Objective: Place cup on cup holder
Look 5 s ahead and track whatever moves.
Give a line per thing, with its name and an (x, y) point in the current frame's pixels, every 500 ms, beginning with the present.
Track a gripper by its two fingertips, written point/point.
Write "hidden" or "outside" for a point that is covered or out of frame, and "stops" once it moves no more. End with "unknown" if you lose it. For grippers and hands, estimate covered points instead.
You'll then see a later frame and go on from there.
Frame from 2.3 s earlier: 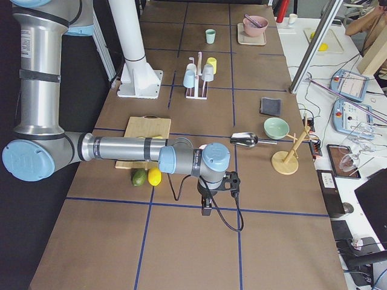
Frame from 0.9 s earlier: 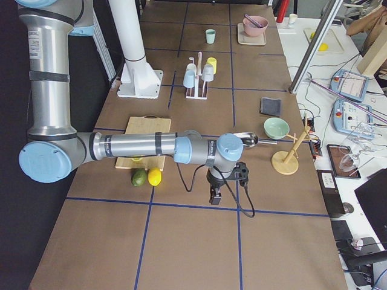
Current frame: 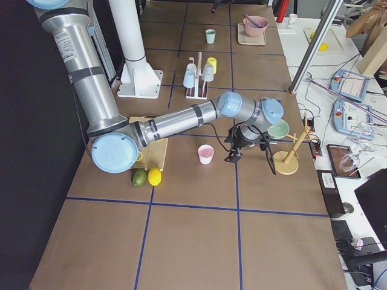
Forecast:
pink cup: (206, 155) (206, 155) (206, 155) (206, 155) (206, 155) (205, 155) (206, 157) (210, 156) (219, 150) (226, 140) (232, 128)
robot's left gripper: (214, 10)/(211, 15) (214, 17)/(211, 23) (218, 25)/(215, 32) (216, 31)/(213, 38) (215, 34)/(212, 41) (214, 36)/(210, 42) (212, 36)/(208, 43) (210, 35)/(207, 42) (209, 36)/(206, 42) (207, 37)/(205, 42) (209, 35)/(207, 39)
robot's right gripper: (227, 143)/(227, 160) (229, 146)/(229, 162) (222, 146)/(221, 161) (215, 146)/(214, 161) (209, 148)/(209, 163) (205, 150)/(205, 165) (204, 154)/(204, 166) (207, 156)/(207, 167) (218, 150)/(220, 161) (225, 136)/(228, 147) (233, 127)/(237, 137)

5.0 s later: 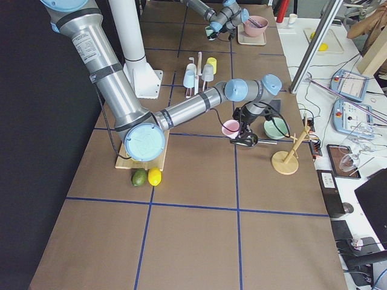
pink cup: (232, 129) (237, 121) (242, 113) (247, 107) (252, 100) (249, 86) (245, 71) (236, 69) (227, 67) (219, 66) (216, 67)
mint green cup: (210, 33) (213, 30) (216, 28) (219, 26) (223, 23) (216, 27) (205, 34) (200, 39) (196, 44) (192, 48) (192, 51)
robot's left gripper: (209, 35)/(206, 40) (213, 33)/(209, 36) (216, 30)/(210, 32) (224, 27)/(217, 28) (227, 28)/(219, 29) (223, 33)/(213, 35) (211, 39)/(201, 41) (203, 37)/(192, 39) (199, 44)/(189, 46) (198, 50)/(189, 52) (199, 53)/(189, 55)
robot's right gripper: (232, 128)/(236, 138) (239, 116)/(245, 126) (241, 106)/(249, 115) (244, 99)/(255, 104) (248, 91)/(259, 95) (249, 79)/(261, 83) (241, 63)/(252, 68) (231, 48)/(242, 52) (220, 48)/(231, 51) (215, 55)/(226, 57) (212, 57)/(222, 59)

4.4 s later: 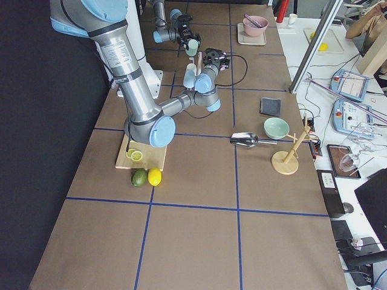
pink cup: (220, 65) (217, 67) (214, 69) (211, 72) (207, 76) (207, 78) (206, 80) hidden (206, 80) hidden hidden
mint green cup: (192, 48) (192, 51) (192, 54) (192, 58) (191, 63) stops
robot's left gripper: (198, 49)/(188, 51) (199, 52)/(189, 54) (198, 54)/(189, 57) (198, 56)/(189, 59) (200, 53)/(187, 56) (202, 47)/(189, 50) (216, 34)/(204, 40) (225, 32)/(214, 39) (231, 25)/(221, 31) (229, 13)/(222, 18) (221, 9)/(217, 15)
robot's right gripper: (216, 54)/(226, 57) (213, 56)/(224, 58) (209, 59)/(220, 61) (207, 61)/(218, 63) (204, 63)/(214, 65) (204, 64)/(218, 66) (209, 62)/(223, 64) (222, 61)/(236, 64) (231, 65)/(244, 69) (238, 79)/(250, 85) (237, 96)/(248, 103)

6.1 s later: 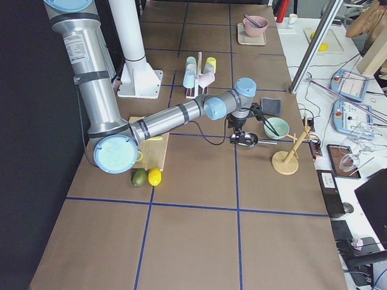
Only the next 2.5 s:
robot's right gripper: (228, 135)/(235, 150) (218, 163)/(223, 181) (207, 181)/(210, 201) (205, 185)/(207, 206) (205, 187)/(206, 208) (205, 188)/(205, 209)

